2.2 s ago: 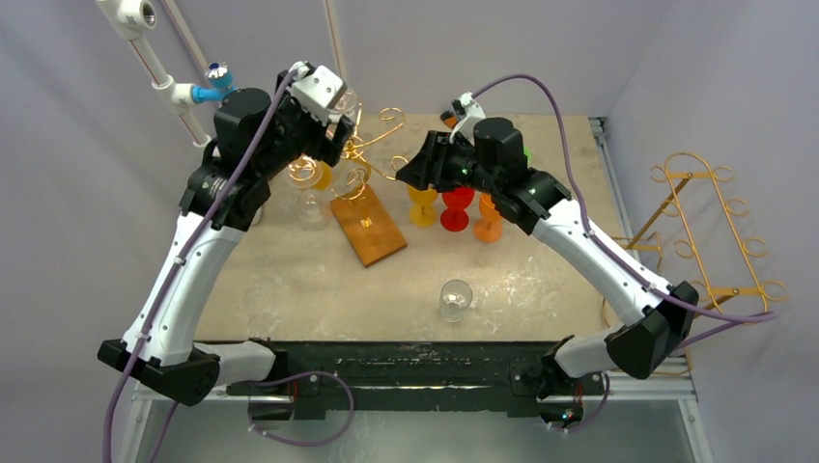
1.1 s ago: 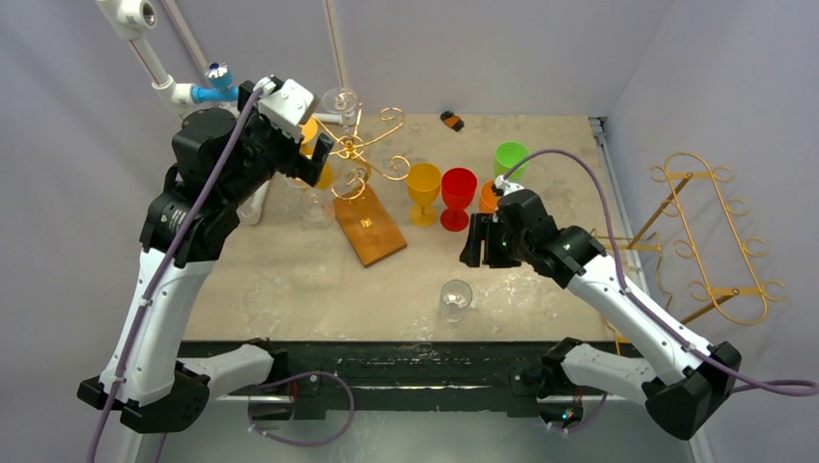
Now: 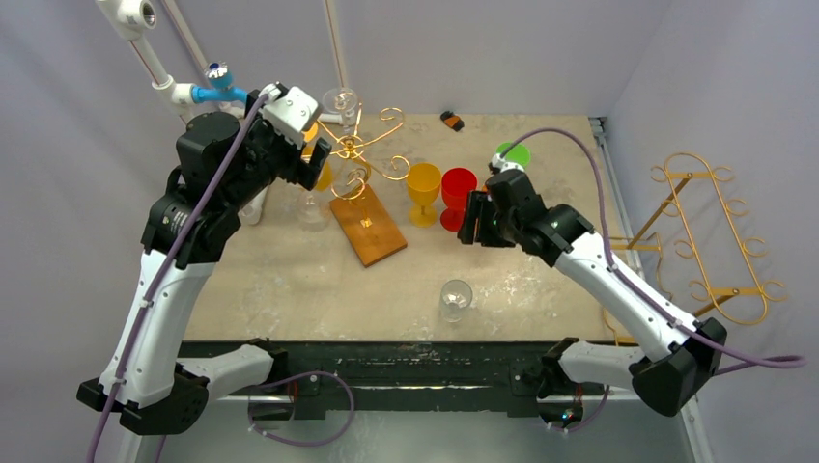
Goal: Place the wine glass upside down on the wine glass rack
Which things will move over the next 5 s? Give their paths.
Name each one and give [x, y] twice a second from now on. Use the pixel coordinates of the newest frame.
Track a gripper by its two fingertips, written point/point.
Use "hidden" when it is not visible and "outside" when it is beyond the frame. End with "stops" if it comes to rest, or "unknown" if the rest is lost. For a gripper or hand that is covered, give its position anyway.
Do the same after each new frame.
red wine glass: [457, 198] [457, 198] [457, 198] [457, 198] [457, 193] [457, 186] [466, 139] [451, 123] [414, 134] [385, 157] [354, 215]
robot's left gripper: [290, 121]/[328, 148] [293, 123]/[329, 151] [291, 125]/[327, 153] [294, 125]/[329, 153] [296, 128]/[330, 156] [301, 132]/[334, 159] [325, 141]/[360, 175] [351, 136]/[382, 167] [375, 143]/[380, 149] [348, 120]/[350, 123] [329, 150]/[330, 153]
robot's right gripper: [460, 233]/[485, 235] [452, 201]/[471, 204] [457, 183]/[476, 187] [462, 171]/[480, 175] [470, 178]/[482, 180] [478, 175]/[479, 175] [525, 100]/[526, 100] [477, 118]/[477, 117] [445, 121]/[446, 121] [432, 168]/[459, 153] [426, 183]/[451, 161]

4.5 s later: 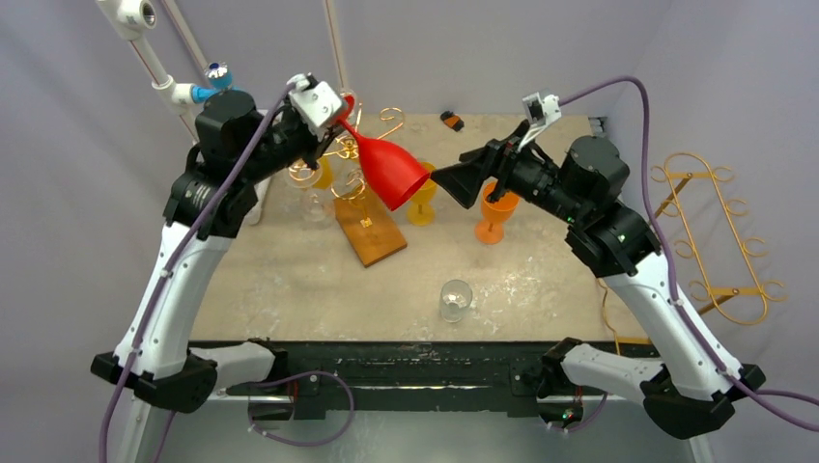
red wine glass: [383, 159] [353, 215] [348, 215] [354, 216] [373, 214] [385, 203] [373, 208] [364, 206] [360, 205] [357, 208] [363, 213]
robot's left gripper: [345, 121]/[347, 124] [330, 151]/[331, 154] [332, 150]/[333, 153] [330, 153]/[332, 155] [319, 138]/[337, 191] [305, 148]/[329, 204] [298, 145]/[326, 201] [297, 144]/[326, 199] stops
robot's right gripper: [434, 171]/[462, 154] [420, 185]/[444, 162] [361, 244]/[373, 208] [332, 248]/[350, 214] [360, 246]/[381, 220] [370, 234]/[393, 215] [361, 236]/[383, 219] [352, 230]/[375, 213] [348, 231]/[370, 213] [346, 239]/[366, 218] [353, 244]/[372, 222]

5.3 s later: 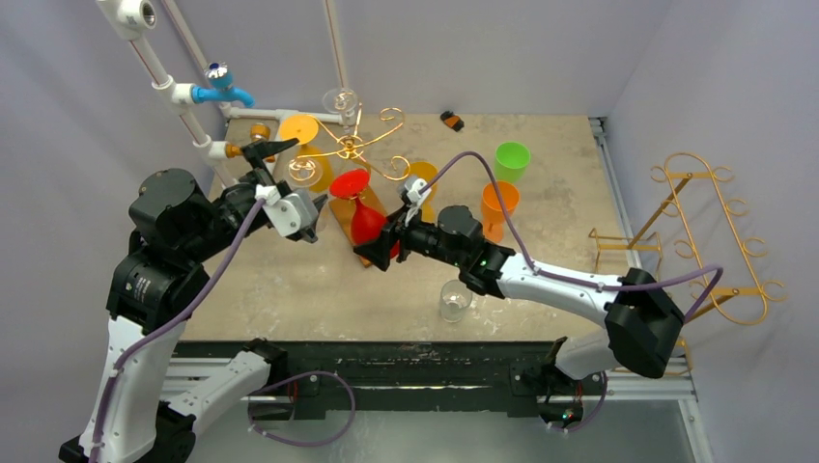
red wine glass: [366, 216] [356, 214] [349, 209] [354, 227] [357, 251] [326, 246] [294, 240] [270, 230] [263, 228] stops
robot's left gripper: [299, 140]/[329, 194] [304, 142]/[332, 194] [304, 139]/[331, 189] [312, 140]/[337, 186] [310, 134]/[338, 180] [301, 148]/[329, 190] [290, 239]/[294, 254] [277, 271]/[278, 291] [266, 207]/[285, 236] [215, 114]/[267, 140] [72, 55]/[173, 68]
robot's right gripper: [355, 247]/[374, 225] [356, 249]/[379, 225] [387, 224]/[411, 202] [395, 176]/[421, 158] [396, 227]/[423, 201] [375, 277]/[398, 256] [366, 272]/[390, 251] [384, 260]/[412, 238] [389, 264]/[417, 242] stops

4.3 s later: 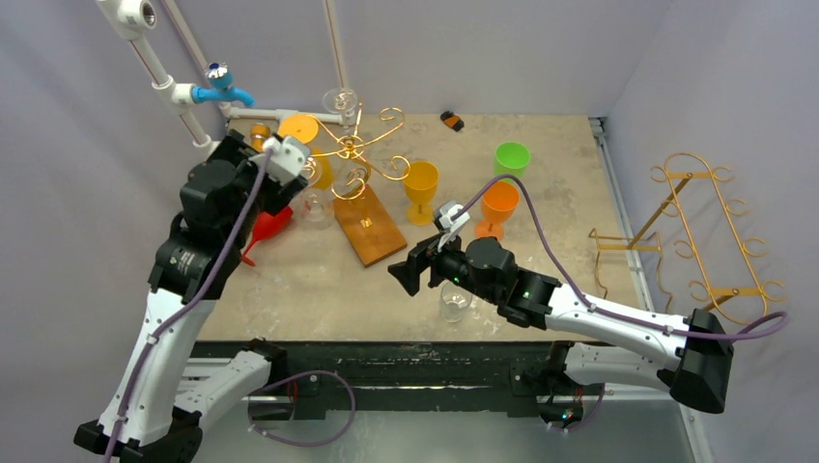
red wine glass: [262, 231] [263, 230] [263, 228] [269, 230] [296, 248] [326, 269] [357, 296] [380, 319] [382, 320] [379, 319] [379, 293]
white pipe frame with faucets: [215, 128] [215, 128] [215, 128] [210, 128] [182, 131] [170, 132] stops
robot's left gripper: [235, 147]/[277, 174] [109, 27]/[200, 50] [126, 1]/[217, 24] outside/[224, 16] [93, 18]/[178, 41] [172, 104]/[232, 124] [207, 173]/[251, 192] [211, 193]/[250, 212] [206, 181]/[247, 200] [209, 161]/[255, 184] [219, 149]/[267, 174]
robot's right gripper: [389, 267]/[418, 244] [390, 268]/[419, 245] [389, 271]/[417, 247] [387, 267]/[416, 244] [387, 269]/[416, 246] [389, 266]/[418, 243] [382, 275]/[409, 251] [379, 290]/[399, 270] [394, 303]/[416, 283] [388, 308]/[401, 296] [383, 295]/[383, 295]

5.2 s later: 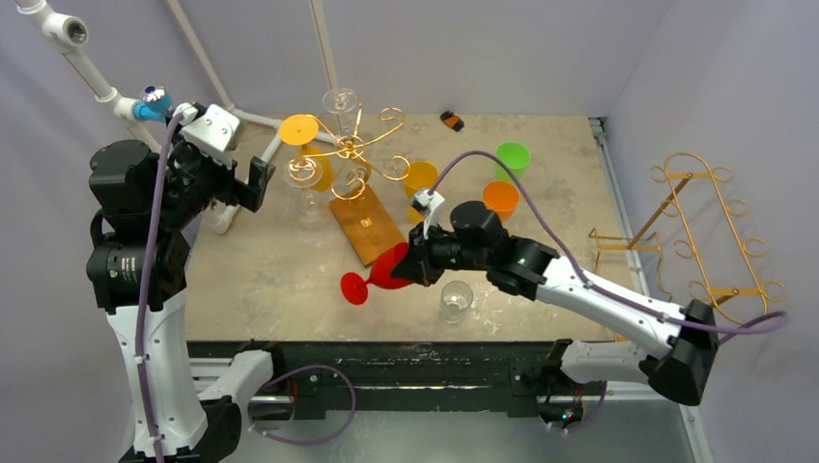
red wine glass: [383, 270] [400, 206] [398, 168] [403, 144] [399, 141] [383, 167] [366, 199] [360, 218] [373, 219] [387, 220] [379, 206]
robot's left gripper: [227, 137]/[274, 165] [280, 152]/[311, 187] [302, 153]/[325, 182] [347, 131]/[369, 154] [357, 136]/[360, 139] [338, 128]/[340, 130] [335, 147]/[336, 150] [333, 156]/[334, 159] [324, 127]/[344, 182] [311, 133]/[339, 188] [307, 138]/[337, 191]
robot's right gripper: [392, 271]/[393, 271] [425, 215]/[426, 215] [413, 176]/[413, 175] [422, 156]/[423, 155] [414, 159]/[415, 158] [410, 213]/[437, 185] [381, 224]/[404, 192] [351, 240]/[367, 213] [370, 228]/[387, 206] [379, 239]/[402, 221] [369, 224]/[392, 207]

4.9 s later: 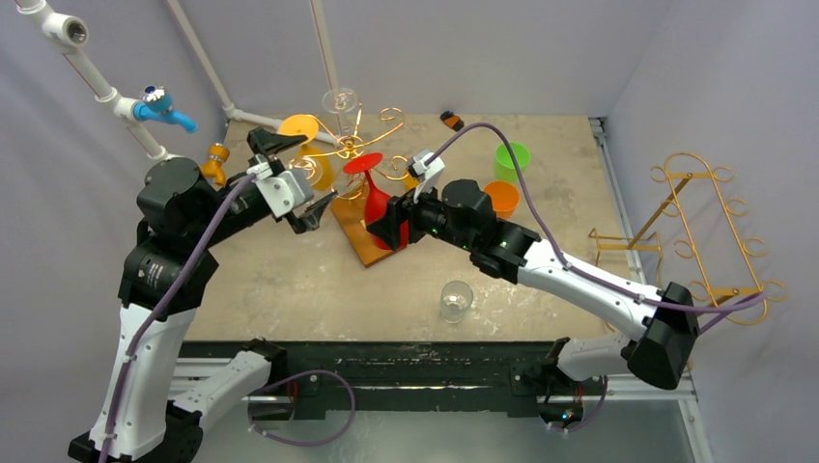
red wine glass: [380, 206] [370, 205] [359, 208] [362, 210] [366, 211] [364, 205] [360, 205] [356, 208] [358, 211] [365, 212] [365, 210]
robot's left gripper: [307, 138]/[337, 191] [305, 138]/[338, 187] [303, 139]/[339, 182] [302, 138]/[339, 179] [304, 136]/[341, 177] [305, 135]/[342, 175] [304, 135]/[341, 174] [304, 134]/[341, 173] [303, 133]/[341, 173] [303, 133]/[341, 172] [313, 154]/[348, 188]
robot's right gripper: [370, 224]/[394, 207] [363, 222]/[387, 204] [353, 228]/[375, 209] [356, 233]/[378, 213] [360, 233]/[381, 212] [354, 225]/[375, 205] [351, 224]/[373, 202] [345, 231]/[365, 207] [349, 234]/[368, 209] [356, 231]/[376, 208] [362, 232]/[390, 204]

